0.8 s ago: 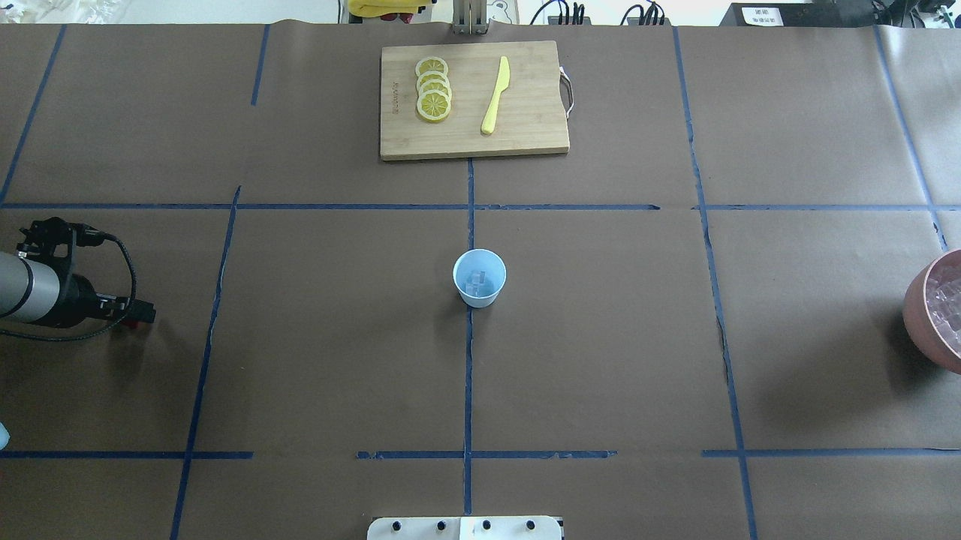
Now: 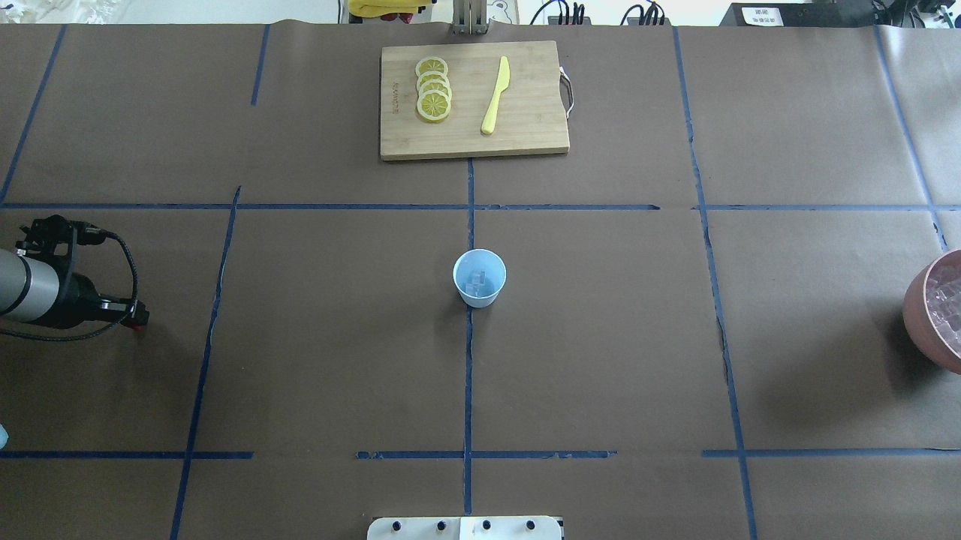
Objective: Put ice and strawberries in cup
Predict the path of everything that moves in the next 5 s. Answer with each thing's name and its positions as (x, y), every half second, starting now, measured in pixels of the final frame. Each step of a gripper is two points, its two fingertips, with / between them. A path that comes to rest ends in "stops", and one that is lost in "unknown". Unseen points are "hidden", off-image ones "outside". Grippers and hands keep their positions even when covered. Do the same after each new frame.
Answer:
red strawberry: (135, 321) (162, 312) (250, 276) (370, 276) (464, 273) (477, 282) stops
robot gripper: (146, 320)/(126, 318) (174, 310)/(153, 309) (262, 275)/(241, 273) (382, 274)/(360, 275) (475, 269)/(453, 271) (491, 274)/(464, 277) (482, 270)/(442, 274) (387, 266)/(351, 267) (169, 235)/(135, 227) outside outside

